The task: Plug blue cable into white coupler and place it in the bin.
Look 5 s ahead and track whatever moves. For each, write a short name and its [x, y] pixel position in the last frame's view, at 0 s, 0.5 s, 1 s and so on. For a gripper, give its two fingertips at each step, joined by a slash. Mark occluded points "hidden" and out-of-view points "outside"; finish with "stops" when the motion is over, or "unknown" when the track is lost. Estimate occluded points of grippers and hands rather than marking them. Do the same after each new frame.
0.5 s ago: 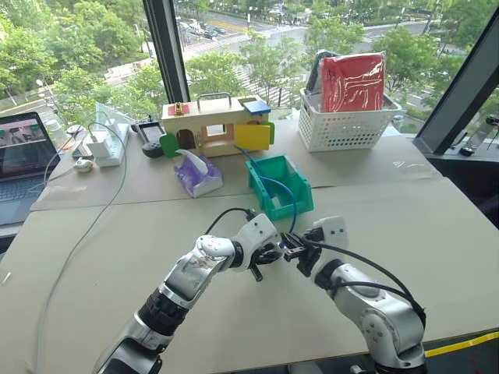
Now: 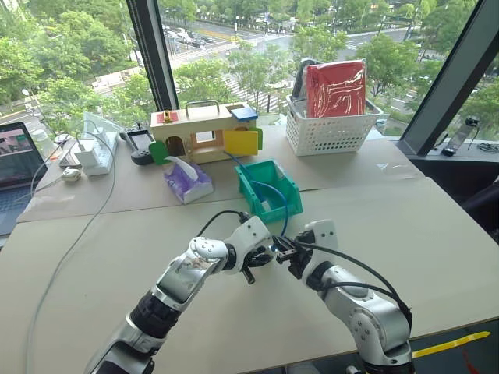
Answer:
blue cable: [285, 203] [282, 206] [279, 208] [273, 211] [273, 212] [277, 211] [282, 208] [289, 206] [297, 203] [345, 122] [299, 111]
white coupler: [270, 252] [267, 254] [265, 255] [264, 257] hidden hidden hidden hidden [282, 258] [316, 196] [296, 169]
left gripper: [273, 257]/[269, 250] [271, 259]/[267, 252] [270, 261]/[265, 254] [269, 263]/[264, 256] [270, 264]/[265, 257] [275, 263]/[270, 256] [280, 261]/[275, 254] [273, 260]/[265, 246] [259, 260]/[246, 235] [257, 238]/[238, 216] [253, 234]/[232, 213]
right gripper: [272, 246]/[275, 237] [269, 245]/[274, 239] [267, 244]/[273, 240] [264, 246]/[272, 243] [261, 251]/[273, 246] [265, 252]/[281, 247] [271, 249]/[283, 246] [276, 248]/[283, 245] [281, 246]/[286, 243] [317, 185]/[324, 182] [293, 160]/[299, 157]

